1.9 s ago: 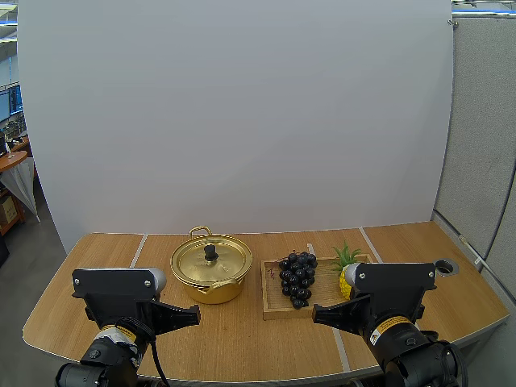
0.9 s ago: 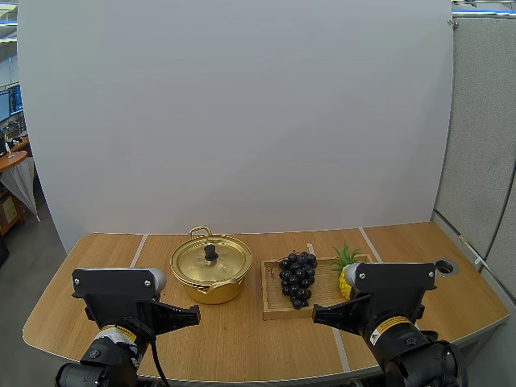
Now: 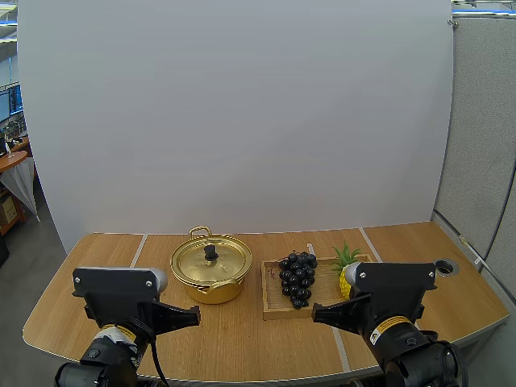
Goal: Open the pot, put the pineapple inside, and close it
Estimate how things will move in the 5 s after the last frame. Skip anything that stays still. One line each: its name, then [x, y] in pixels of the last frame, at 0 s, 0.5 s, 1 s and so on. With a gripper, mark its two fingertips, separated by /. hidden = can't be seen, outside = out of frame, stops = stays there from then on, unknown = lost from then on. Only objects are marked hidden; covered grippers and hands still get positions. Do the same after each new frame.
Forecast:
robot's left gripper: [155, 277]/[155, 277] [122, 188]/[122, 188] [101, 169]/[101, 169] [143, 185]/[143, 185] [137, 202]/[175, 205] [169, 223]/[203, 242] [195, 206]/[223, 223] [199, 222]/[225, 237] [199, 217]/[223, 233] [201, 232]/[224, 247] [209, 239]/[218, 245]
robot's right gripper: [358, 286]/[358, 286] [374, 228]/[374, 228] [418, 178]/[418, 178] [395, 196]/[395, 196] [365, 202]/[411, 204] [362, 222]/[414, 225] [365, 230]/[403, 231] [367, 231]/[420, 231] stops

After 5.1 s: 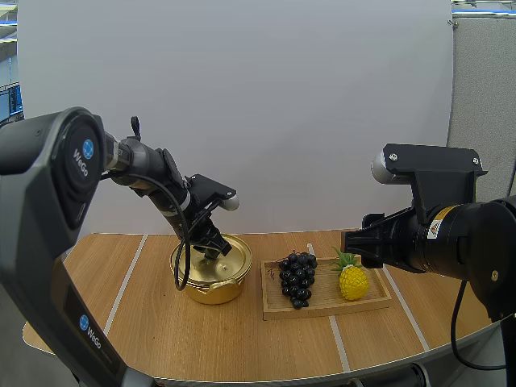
gold pot lid with black knob: [211, 259] [203, 131] [186, 33] [175, 1] stops
robot's left gripper: [209, 237]/[218, 243] [202, 118]/[213, 125] outside outside stops
robot's right gripper: [367, 230]/[420, 231] [367, 230]/[420, 231] [367, 230]/[420, 231] [377, 229]/[429, 230] [366, 228]/[413, 227] [348, 246]/[389, 242] [343, 253]/[381, 248] [336, 262]/[371, 258] [338, 266]/[373, 262] [333, 275]/[366, 271] [333, 278]/[362, 274]

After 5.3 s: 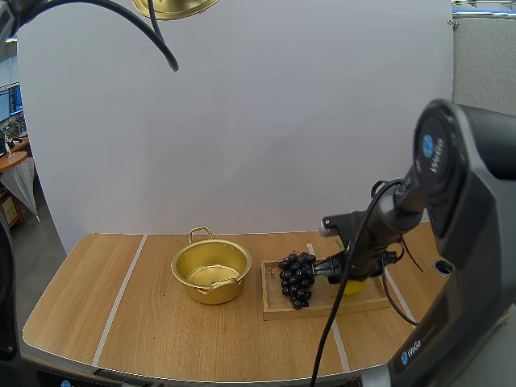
yellow toy pineapple: [349, 270] [305, 256] [261, 241] [217, 227] [216, 244] [215, 262] [216, 270] stops
robot's right gripper: [334, 274]/[363, 271] [295, 216]/[326, 207] [219, 202]/[250, 189] [202, 230]/[230, 217] [201, 260]/[228, 247] [203, 273]/[229, 261] [203, 273]/[228, 260] [199, 258]/[229, 244] [210, 190]/[249, 178] [262, 194]/[307, 180] [307, 255]/[350, 234]

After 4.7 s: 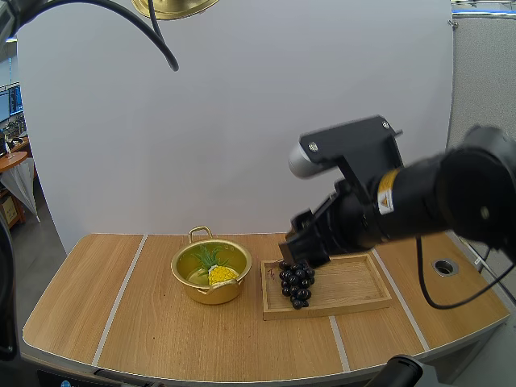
gold pot lid with black knob: [174, 1] [174, 1] [174, 1] [178, 3] [187, 29] [194, 100] [201, 193] [216, 219] [216, 246] [215, 251] [213, 256]
robot's left gripper: outside outside outside outside outside [189, 61]/[202, 67] [197, 160]/[207, 167] [212, 190]/[221, 196] [215, 222]/[223, 227] [213, 228]/[221, 233] [211, 233]/[219, 239]
robot's right gripper: [285, 220]/[329, 202] [323, 259]/[343, 249] [338, 255]/[338, 255] stops

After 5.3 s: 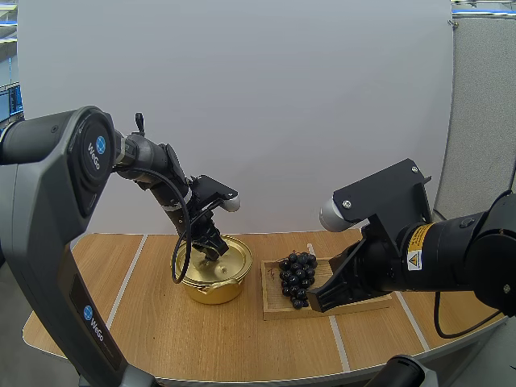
robot's left gripper: [211, 240]/[219, 246] [208, 239]/[225, 251] [203, 185]/[226, 205] [183, 91]/[215, 123] [150, 59]/[201, 101] [166, 69]/[167, 70] [179, 160]/[179, 160] [146, 142]/[146, 142] [131, 166]/[131, 166] [147, 235]/[147, 235] [152, 258]/[152, 258]
robot's right gripper: [338, 256]/[338, 256] [338, 256]/[338, 256] [338, 256]/[338, 256] [338, 256]/[338, 256] [338, 256]/[338, 256] [344, 254]/[344, 254] [364, 224]/[364, 224] [403, 150]/[403, 150] [383, 159]/[383, 159] [349, 249]/[349, 249] [349, 287]/[349, 287]

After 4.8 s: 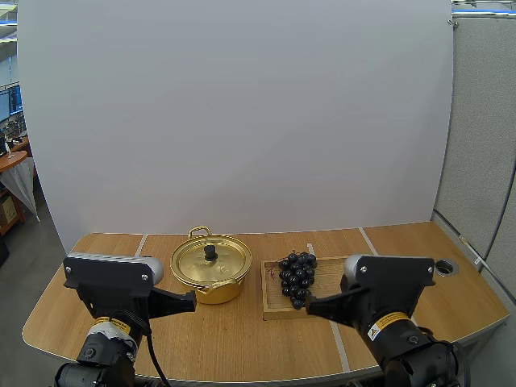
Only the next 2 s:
robot's left gripper: [147, 246]/[147, 246] [154, 275]/[155, 275] stops
robot's right gripper: [349, 263]/[349, 263] [350, 288]/[350, 288] stops

